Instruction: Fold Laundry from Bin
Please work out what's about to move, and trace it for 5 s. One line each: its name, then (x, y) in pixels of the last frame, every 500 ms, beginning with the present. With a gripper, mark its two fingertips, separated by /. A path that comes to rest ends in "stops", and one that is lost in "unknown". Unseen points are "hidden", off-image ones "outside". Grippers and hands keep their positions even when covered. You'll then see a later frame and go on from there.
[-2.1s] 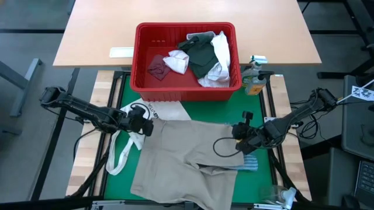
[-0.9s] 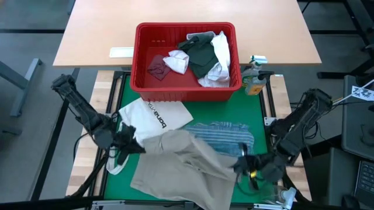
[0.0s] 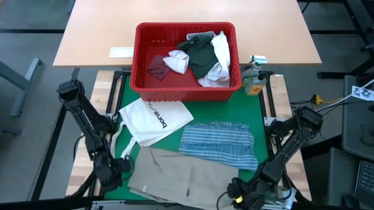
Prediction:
blue striped garment: (218, 145) (218, 145) (218, 145) (218, 145) (218, 145) (218, 145) (218, 145) (218, 135) (218, 130) (218, 127) (218, 127)
robot's left gripper: (121, 187)/(121, 187) (120, 189)/(120, 189) (127, 186)/(127, 186) (140, 180)/(140, 180) (149, 172)/(149, 172) (152, 168)/(152, 168) (154, 165)/(154, 165) (154, 166)/(154, 166) (154, 168)/(154, 168) (158, 175)/(158, 175) (166, 186)/(166, 186)
robot's right gripper: (232, 209)/(232, 209) outside outside outside/(232, 205) outside/(235, 205) (224, 194)/(222, 187) (215, 155)/(215, 149) (213, 137)/(214, 131) (213, 130)/(214, 124) (218, 158)/(218, 151) (221, 184)/(219, 176)

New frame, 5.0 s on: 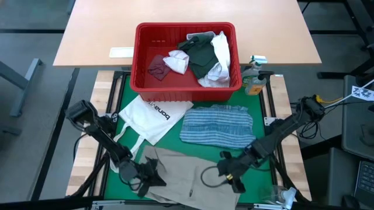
beige shorts: (185, 178) (185, 178) (185, 177) (187, 174) (190, 169) stops
robot's left gripper: (166, 186)/(166, 186) (169, 196)/(169, 196) (165, 194)/(165, 194) (169, 184)/(169, 184) (170, 184)/(170, 184) (178, 175)/(178, 175) (180, 172)/(180, 172) (182, 167)/(182, 169) (184, 163)/(184, 169) stops
robot's right gripper: (221, 184)/(219, 176) (226, 195)/(223, 187) (227, 183)/(226, 176) (226, 171)/(226, 164) (229, 163)/(229, 156) (231, 165)/(231, 158) (233, 171)/(232, 164) (237, 195)/(236, 187) (234, 201)/(234, 193) (236, 194)/(235, 187) (236, 192)/(235, 185)

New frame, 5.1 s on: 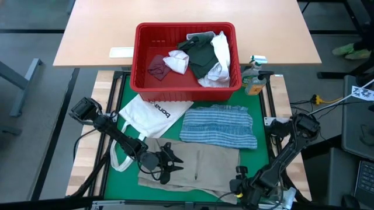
beige shorts: (191, 168) (190, 170) (189, 172) (188, 174) (188, 176) (188, 176) (186, 174) (183, 174) (180, 177) stops
robot's left gripper: (184, 163)/(184, 169) (184, 163)/(184, 169) (183, 163)/(183, 169) (183, 165)/(183, 170) (183, 165)/(183, 170) (179, 173)/(178, 179) (161, 182)/(161, 187) (153, 167)/(154, 171) (144, 179)/(145, 183) (152, 178)/(153, 182) (159, 178)/(160, 183)
robot's right gripper: (236, 192)/(235, 184) (234, 186)/(234, 186) (232, 195)/(232, 195) (232, 204)/(232, 203) outside/(230, 209) outside/(229, 202) (224, 185)/(222, 178) (217, 176)/(215, 169) (218, 175)/(216, 168) (228, 179)/(226, 172) (234, 188)/(230, 182)

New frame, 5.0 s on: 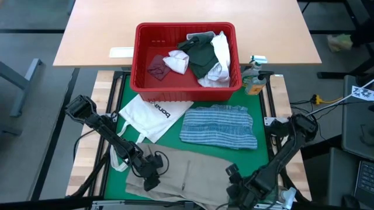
beige shorts: (179, 177) (179, 177) (179, 177) (178, 176) (176, 174) (181, 174) (187, 174) (181, 173) (173, 171) (167, 170) (166, 171)
robot's left gripper: (159, 178)/(160, 183) (160, 177)/(161, 182) (161, 177)/(161, 181) (161, 176)/(162, 181) (162, 175)/(163, 179) (166, 177)/(167, 182) (160, 185)/(159, 189) (162, 173)/(163, 178) (168, 165)/(169, 169) (154, 167)/(154, 168) (164, 169)/(164, 169)
robot's right gripper: (234, 188)/(230, 182) (231, 189)/(227, 183) (230, 188)/(225, 181) (227, 185)/(222, 178) (223, 178)/(220, 174) (220, 176)/(220, 175) (233, 175)/(233, 175) (224, 173)/(224, 172) (198, 165)/(197, 164) (184, 160)/(183, 160) (173, 156)/(172, 155)

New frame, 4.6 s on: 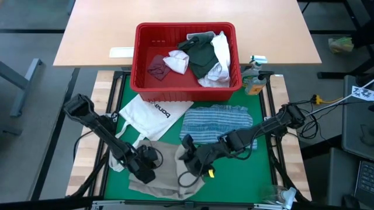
robot's left gripper: (156, 166)/(156, 167) (163, 170)/(163, 170) (153, 174)/(153, 175) (148, 175)/(148, 176) (149, 174)/(149, 174) (151, 171)/(151, 172) (168, 169)/(167, 173) (170, 181)/(170, 183) (142, 200)/(142, 200) outside (159, 183)/(159, 183)
robot's right gripper: (180, 159)/(180, 158) (172, 157)/(172, 156) (166, 156)/(165, 155) (159, 153)/(159, 152) (160, 155)/(157, 150) (155, 142)/(154, 135) (170, 152)/(168, 145) (191, 158)/(188, 151) (191, 159)/(188, 152) (188, 160)/(185, 153) (187, 164)/(184, 157)

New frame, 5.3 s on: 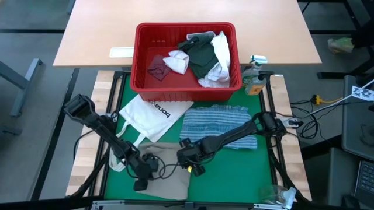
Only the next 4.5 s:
robot's left gripper: (152, 180)/(152, 180) (150, 183)/(150, 183) (157, 155)/(157, 155) (155, 147)/(155, 147) (155, 159)/(155, 159) (157, 170)/(157, 171) (157, 168)/(158, 173) (144, 180)/(146, 184) (132, 183)/(135, 188) (138, 176)/(140, 180)
robot's right gripper: (188, 163)/(185, 156) (187, 162)/(184, 155) (185, 156)/(182, 149) (185, 155)/(183, 148) (187, 152)/(185, 145) (186, 159)/(183, 152) (198, 155)/(195, 148) (208, 152)/(205, 144) (217, 156)/(216, 149) (200, 166)/(201, 160)

